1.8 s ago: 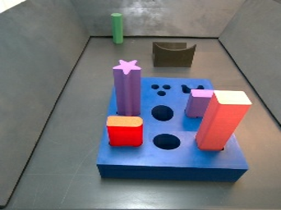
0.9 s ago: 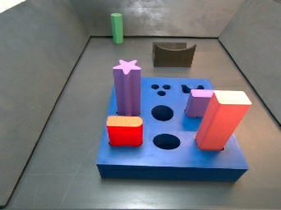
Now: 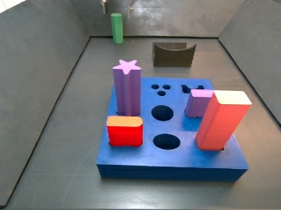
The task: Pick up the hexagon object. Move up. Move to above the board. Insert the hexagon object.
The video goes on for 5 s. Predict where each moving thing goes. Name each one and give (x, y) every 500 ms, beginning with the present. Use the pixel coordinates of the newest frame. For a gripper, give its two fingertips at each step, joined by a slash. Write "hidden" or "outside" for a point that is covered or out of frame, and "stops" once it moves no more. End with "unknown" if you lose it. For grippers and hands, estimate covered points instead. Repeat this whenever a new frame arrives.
green hexagonal peg: (117, 28) (117, 28) (116, 28) (115, 28) (114, 28) (113, 23) (113, 14) (113, 9) hidden hidden hidden
gripper: (129, 18)/(108, 15) (129, 23)/(109, 21) (127, 27)/(107, 24) (121, 26)/(112, 25) (120, 26)/(110, 25) (119, 20)/(110, 19) (118, 12)/(109, 11) (118, 1)/(108, 1) outside outside outside

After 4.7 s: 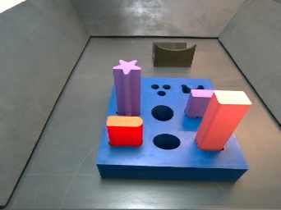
green hexagonal peg: hidden hidden hidden hidden hidden hidden hidden hidden (133, 24) (137, 46) (134, 63)
gripper: outside outside outside outside outside outside outside outside (145, 17)/(124, 17) (149, 44)/(130, 44) (144, 62)/(126, 62)

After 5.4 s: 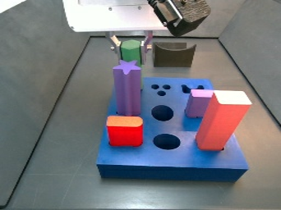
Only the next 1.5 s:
green hexagonal peg: (132, 65) (131, 71) (130, 76) (129, 79)
gripper: (143, 63)/(125, 63) (141, 66)/(123, 66) (138, 73)/(120, 73) (137, 83)/(120, 82)

